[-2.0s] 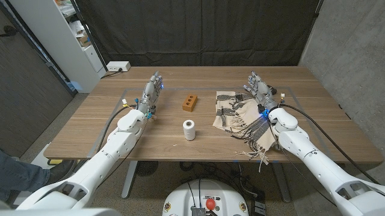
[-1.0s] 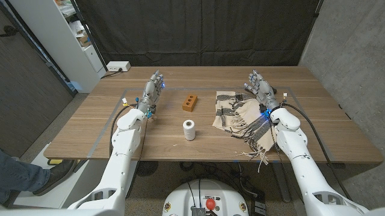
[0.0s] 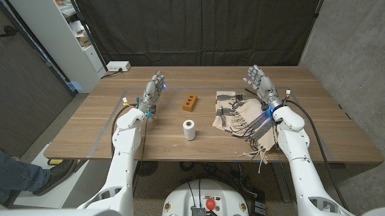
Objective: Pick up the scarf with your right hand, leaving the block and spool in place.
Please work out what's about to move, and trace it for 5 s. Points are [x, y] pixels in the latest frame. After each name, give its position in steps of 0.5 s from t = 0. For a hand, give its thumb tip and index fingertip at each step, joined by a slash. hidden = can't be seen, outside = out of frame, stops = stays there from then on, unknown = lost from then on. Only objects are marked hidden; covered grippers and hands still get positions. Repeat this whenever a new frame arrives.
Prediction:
right robot hand: [244, 79]/[254, 65] [245, 77]/[255, 64] [246, 76]/[256, 63] [248, 75]/[256, 62] [251, 74]/[257, 62] [253, 74]/[259, 61] [255, 72]/[260, 60] [257, 70]/[260, 59] [258, 65]/[260, 59] [256, 66]/[260, 59] [254, 68]/[259, 59]

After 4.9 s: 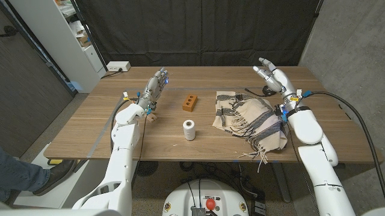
right robot hand: [254, 68]/[259, 59] [253, 69]/[260, 59] [251, 72]/[259, 61] [250, 76]/[258, 63] [248, 79]/[256, 66] [245, 84]/[254, 69] [244, 88]/[253, 74] [243, 92]/[253, 78] [243, 96]/[253, 82] [243, 99]/[253, 85] [243, 103]/[253, 89]

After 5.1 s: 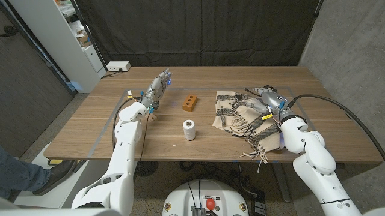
right robot hand: [243, 104]/[253, 89] [243, 108]/[254, 93] [244, 110]/[255, 96] [244, 112]/[255, 99] [244, 115]/[255, 101] [244, 117]/[255, 104] [245, 119]/[255, 106] [245, 120]/[255, 108] [246, 120]/[255, 110] [248, 120]/[254, 111] [251, 119]/[253, 112]

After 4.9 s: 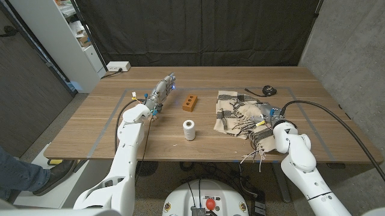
beige plaid fringed scarf: [250, 122] [249, 122] [248, 123] [248, 123] [248, 122] [248, 120] [249, 117] [251, 116] [253, 113] [255, 110] [258, 106]
right robot hand: [250, 119]/[254, 112] [253, 118]/[252, 112] [253, 118]/[251, 112] [253, 117]/[251, 112] [254, 113]/[252, 107] [255, 108]/[253, 103] [257, 105]/[254, 99] [258, 102]/[256, 96] [259, 98]/[257, 91] [260, 94]/[259, 87] [263, 89]/[261, 82]

